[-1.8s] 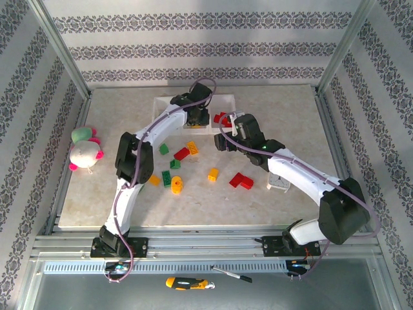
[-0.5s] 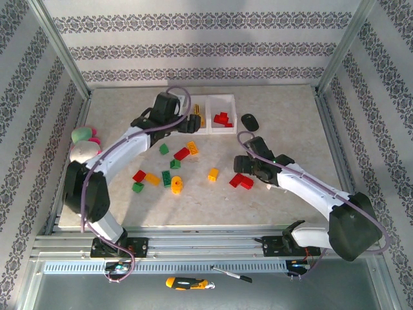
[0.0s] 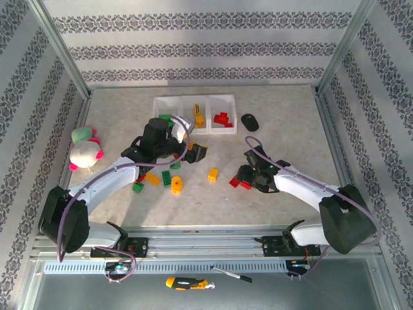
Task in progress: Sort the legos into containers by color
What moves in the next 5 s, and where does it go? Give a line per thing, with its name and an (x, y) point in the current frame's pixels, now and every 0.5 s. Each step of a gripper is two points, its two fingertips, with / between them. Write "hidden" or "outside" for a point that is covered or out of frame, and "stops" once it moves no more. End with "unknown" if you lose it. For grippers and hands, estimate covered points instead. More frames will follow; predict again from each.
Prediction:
red lego brick: (247, 183) (253, 187) (254, 186) hidden hidden (219, 110) (217, 112) stops
robot's left gripper: (191, 134)/(207, 147) (196, 138)/(209, 154) (197, 139)/(210, 156) (190, 143)/(205, 159) (181, 143)/(198, 157) (177, 143)/(195, 156) (166, 145)/(187, 155) (148, 147)/(170, 147) (151, 144)/(168, 138) (155, 151)/(168, 145) (160, 154)/(167, 151)
robot's right gripper: (241, 177)/(258, 184) (249, 183)/(260, 190) (251, 183)/(258, 187) (237, 149)/(244, 151) (221, 104)/(229, 106) (218, 99)/(226, 101) (217, 100)/(233, 103) (207, 129)/(225, 128) (206, 134)/(224, 133) stops

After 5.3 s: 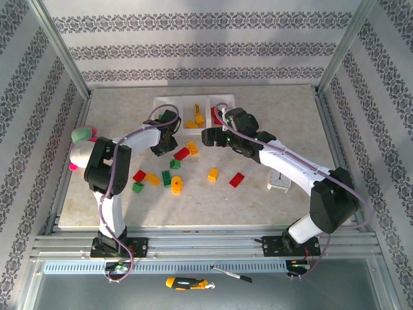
robot's left gripper: (161, 151)/(167, 148) (165, 116)/(171, 114) (162, 112)/(172, 109) (150, 120)/(170, 115) (150, 139)/(172, 140) (161, 142)/(178, 159) (168, 146)/(182, 164) (169, 148)/(184, 163) (166, 148)/(183, 161) (165, 149)/(182, 161) (160, 149)/(179, 158)
robot's right gripper: (205, 135)/(223, 134) (194, 138)/(210, 133) (194, 137)/(211, 133) (199, 144)/(217, 139) (203, 162)/(223, 161) (206, 171)/(219, 172) (210, 172)/(217, 173) (196, 125)/(204, 125) (189, 109)/(196, 109) (184, 109)/(197, 108) (200, 124)/(217, 122)

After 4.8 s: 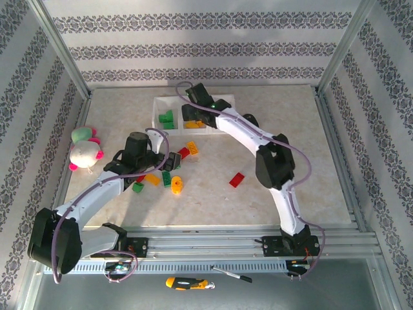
long red lego brick: (237, 180) (237, 180) (237, 180) (236, 181) (231, 157) (224, 123) (220, 117) (216, 111) stops
robot's left gripper: (159, 147)/(178, 156) (169, 151)/(185, 164) (180, 156)/(193, 171) (181, 155)/(193, 171) (182, 153)/(194, 169) (180, 153)/(193, 169) (177, 150)/(192, 164) (160, 148)/(181, 154) (156, 167)/(179, 168) (167, 185)/(187, 184) (170, 193)/(186, 192)
robot's right gripper: (188, 112)/(204, 110) (224, 154)/(243, 156) (230, 172)/(246, 177) (232, 176)/(241, 178) (232, 159)/(237, 161) (224, 112)/(229, 114) (220, 100)/(226, 101) (218, 100)/(233, 102) (216, 130)/(233, 129) (222, 133)/(240, 132) (222, 134)/(240, 133)

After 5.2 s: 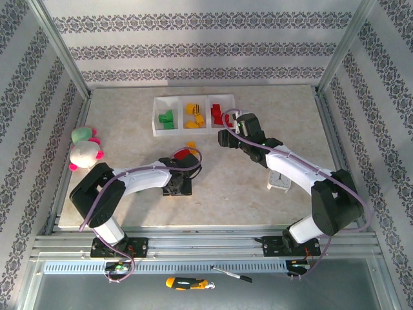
round yellow lego piece: (177, 185) (177, 185) (177, 185) hidden (194, 110) (191, 114) stops
robot's left gripper: (172, 191)/(185, 191) (171, 185)/(184, 185) (174, 180)/(183, 180) (184, 129)/(193, 128) (188, 107)/(196, 106) (186, 110)/(201, 110) (168, 107)/(191, 106) (129, 155)/(153, 149) (126, 178)/(147, 167) (133, 182)/(146, 172) (136, 176)/(146, 170)
robot's right gripper: (222, 134)/(239, 133) (221, 135)/(238, 134) (222, 134)/(239, 133) (224, 134)/(241, 134) (227, 133)/(245, 133) (228, 133)/(246, 133) (204, 147)/(222, 142) (182, 156)/(199, 148) stops

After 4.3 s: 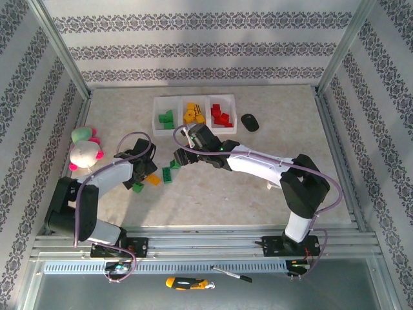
robot's left gripper: (131, 181)/(148, 169) (135, 179)/(144, 173) (143, 160)/(153, 154) (189, 123)/(200, 121) (215, 112)/(225, 111) (210, 115)/(229, 116) (192, 103)/(216, 105) (154, 138)/(179, 141) (149, 151)/(171, 165) (154, 154)/(174, 170) (155, 155)/(174, 171)
robot's right gripper: (179, 154)/(195, 146) (180, 155)/(196, 148) (188, 155)/(205, 149) (220, 143)/(238, 141) (226, 143)/(244, 142) (229, 143)/(247, 142) (211, 150)/(229, 147) (188, 144)/(204, 142) (186, 142)/(199, 141) (190, 146)/(200, 145) (193, 147)/(199, 147)

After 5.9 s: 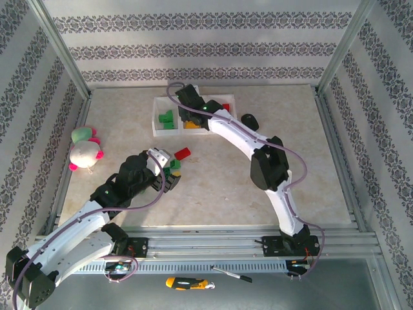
long red lego brick: (183, 154) (183, 154) hidden hidden hidden hidden hidden hidden (219, 119) stops
robot's left gripper: (158, 156)/(177, 172) (157, 159)/(176, 174) (166, 147)/(182, 160) (177, 142)/(188, 154) (178, 148)/(186, 156) (183, 143)/(187, 147) (211, 117)/(215, 120) (225, 103)/(230, 106) (220, 100)/(234, 108) (183, 115)/(204, 125) (131, 136)/(157, 138)
robot's right gripper: (188, 110)/(193, 109) (186, 107)/(197, 105) (195, 114)/(212, 111) (220, 135)/(238, 135) (223, 135)/(241, 135) (226, 133)/(244, 133) (235, 132)/(254, 133) (240, 133)/(260, 134) (238, 139)/(257, 138) (208, 155)/(226, 151) (174, 164)/(189, 157)

